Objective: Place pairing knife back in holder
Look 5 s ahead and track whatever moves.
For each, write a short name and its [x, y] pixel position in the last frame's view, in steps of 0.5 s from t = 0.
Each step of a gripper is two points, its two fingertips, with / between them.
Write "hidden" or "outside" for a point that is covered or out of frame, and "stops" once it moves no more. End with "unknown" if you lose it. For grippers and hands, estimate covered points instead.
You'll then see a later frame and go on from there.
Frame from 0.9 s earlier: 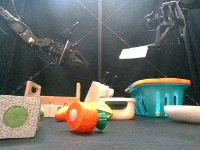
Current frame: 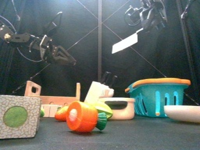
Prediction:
toy knife with wide white blade and black handle: [129, 41] [123, 50] [117, 61] [114, 68] [114, 69] [113, 70] [113, 70] [113, 70] [113, 71] [111, 71] [110, 72]
left gripper: [76, 62]/[74, 65] [66, 57]/[65, 60] [60, 55]/[59, 58] [59, 57]/[58, 60] [58, 58]/[57, 60] stops
right gripper: [147, 32]/[144, 29] [139, 40]/[136, 37] [132, 50]/[129, 47] [128, 57]/[124, 54] [127, 57]/[123, 55] [126, 58]/[122, 56] [126, 58]/[122, 56] [126, 59]/[122, 57] [124, 60]/[121, 57] [123, 60]/[120, 57] [121, 60]/[118, 58]

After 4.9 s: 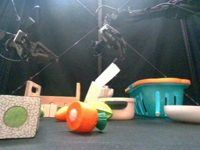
toy knife with wide white blade and black handle: [110, 72] [109, 73] [107, 74] [105, 74] [103, 75] [102, 77] [102, 77] [100, 81] [96, 88] [95, 89] [94, 89]
right gripper: [122, 60]/[118, 58] [119, 61]/[116, 59] [117, 61]/[114, 59] [115, 61]/[111, 59] [112, 62]/[108, 60] [110, 65]/[106, 63] [108, 65]/[104, 63] [104, 68]/[100, 66] [104, 70]/[99, 70] [111, 62]/[107, 61] [117, 56]/[113, 55]

